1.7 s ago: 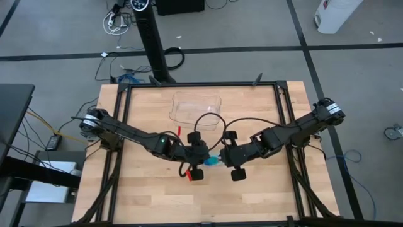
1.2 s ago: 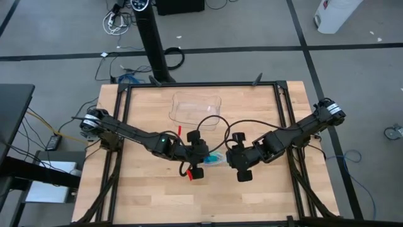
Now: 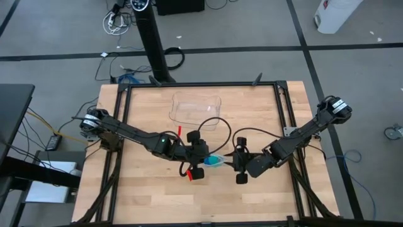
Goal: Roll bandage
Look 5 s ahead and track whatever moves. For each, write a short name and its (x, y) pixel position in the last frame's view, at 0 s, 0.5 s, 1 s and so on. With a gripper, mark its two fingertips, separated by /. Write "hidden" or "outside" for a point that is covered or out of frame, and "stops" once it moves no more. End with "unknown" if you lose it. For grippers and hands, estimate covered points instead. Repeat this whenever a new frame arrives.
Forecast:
clear bag of bandage rolls: (213, 161) (216, 161) (217, 160) (215, 159) (213, 157) (210, 157) (204, 158) (203, 173) (209, 180) (216, 184) (226, 183)
robot's left gripper: (210, 155)/(210, 156) (209, 150)/(209, 157) (217, 148)/(217, 156) (219, 145)/(220, 152) (219, 147)/(219, 152) (216, 149)/(216, 150) (210, 149)/(210, 150) (210, 168)/(209, 169) (216, 178)/(215, 179) (218, 177)/(217, 179) (226, 173)/(225, 174)
robot's right gripper: (224, 162)/(224, 157) (225, 159)/(225, 159) (217, 154)/(217, 154) (216, 153)/(216, 153) (216, 153)/(216, 153) (216, 152)/(216, 152) (216, 154)/(216, 153) (219, 164)/(217, 159) (218, 162)/(216, 157) (220, 164)/(214, 156) (219, 164)/(212, 156)

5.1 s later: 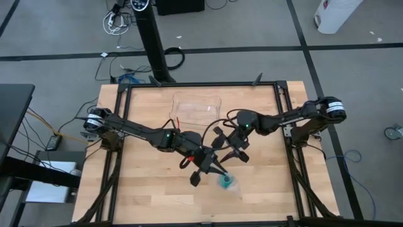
clear bag of bandage rolls: (228, 183) (228, 177) (228, 171) (228, 165) (227, 156) (225, 147) (223, 145) (220, 146) (218, 147) stops
robot's left gripper: (227, 172)/(226, 173) (231, 164)/(230, 165) (231, 163)/(230, 164) (231, 151)/(229, 158) (226, 150)/(225, 160) (218, 141)/(220, 148) (211, 140)/(214, 146) (206, 151)/(209, 158) (207, 147)/(210, 154) (204, 143)/(208, 150) (206, 144)/(209, 150)
robot's right gripper: (219, 163)/(212, 155) (227, 166)/(219, 160) (221, 160)/(220, 159) (218, 155)/(218, 155) (217, 144)/(217, 144) (227, 136)/(227, 136) (231, 136)/(231, 136) (236, 142)/(236, 142) (230, 144)/(230, 144) (228, 142)/(228, 142) (225, 144)/(225, 144)

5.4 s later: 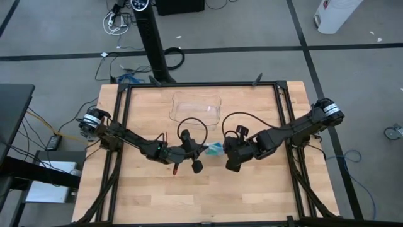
clear bag of bandage rolls: (215, 149) (213, 152) (213, 155) (213, 157) (213, 157) (213, 156) (215, 155) (215, 154) (216, 154) (215, 157) (213, 127)
robot's left gripper: (208, 146)/(209, 147) (210, 150)/(210, 150) (210, 152)/(210, 152) (210, 152)/(210, 152) (210, 152)/(210, 152) (208, 151)/(208, 151) (206, 151)/(206, 151) (206, 151)/(206, 151) (207, 151)/(207, 151) (210, 151)/(210, 151) (210, 121)/(210, 121)
robot's right gripper: (226, 148)/(226, 146) (212, 155)/(212, 151) (208, 153)/(208, 148) (208, 155)/(208, 150) (210, 152)/(210, 152) (216, 153)/(216, 153) (229, 155)/(229, 155) (235, 155)/(235, 155) (235, 156)/(235, 153) (236, 154)/(237, 145) (237, 153)/(239, 143)

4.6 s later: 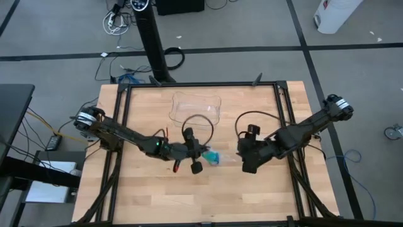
clear bag of bandage rolls: (215, 157) (212, 122) (206, 112) (204, 114) (202, 115) (201, 116) (200, 115) (199, 115) (198, 115) (198, 115) (195, 114)
robot's left gripper: (210, 148)/(210, 149) (209, 116)/(209, 116) (202, 101)/(202, 101) (195, 104)/(195, 104) (190, 107)/(190, 107) (191, 110)/(191, 110) (190, 110)/(190, 111) (187, 103)/(190, 108) (190, 102)/(190, 108) (193, 97)/(193, 105) (192, 97)/(191, 106)
robot's right gripper: (237, 153)/(238, 144) (237, 154)/(239, 144) (237, 154)/(238, 145) (236, 153)/(238, 144) (233, 153)/(235, 143) (228, 146)/(231, 137) (217, 128)/(220, 119) (215, 125)/(217, 117) (215, 120)/(217, 111) stops

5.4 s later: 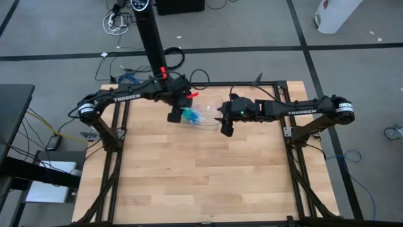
robot's left gripper: (187, 103)/(185, 110) (190, 106)/(189, 111) (197, 106)/(195, 110) (194, 108)/(193, 113) (200, 98)/(199, 103) (216, 110)/(215, 116) (201, 120)/(201, 127) (186, 126)/(187, 132) (178, 128)/(179, 134) (172, 130)/(173, 136) (172, 145)/(171, 150)
robot's right gripper: (215, 118)/(217, 110) (214, 118)/(216, 110) (214, 118)/(216, 110) (214, 118)/(216, 110) (214, 118)/(216, 110) (223, 120)/(225, 112) (241, 127)/(241, 120) (245, 133)/(245, 127) (244, 137)/(244, 130) (244, 140)/(244, 133) (244, 140)/(244, 133)

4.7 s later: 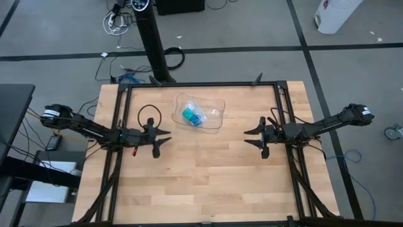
robot's left gripper: (171, 133)/(172, 138) (172, 144)/(172, 149) (172, 144)/(172, 149) (167, 145)/(167, 151) (163, 143)/(163, 148) (161, 140)/(161, 145) (159, 137)/(158, 142) (158, 137)/(158, 142) (156, 132)/(155, 138) stops
robot's right gripper: (244, 140)/(244, 133) (244, 140)/(244, 133) (247, 138)/(247, 131) (252, 135)/(252, 129) (252, 135)/(252, 129) (251, 128)/(252, 122) (251, 122)/(252, 117) stops

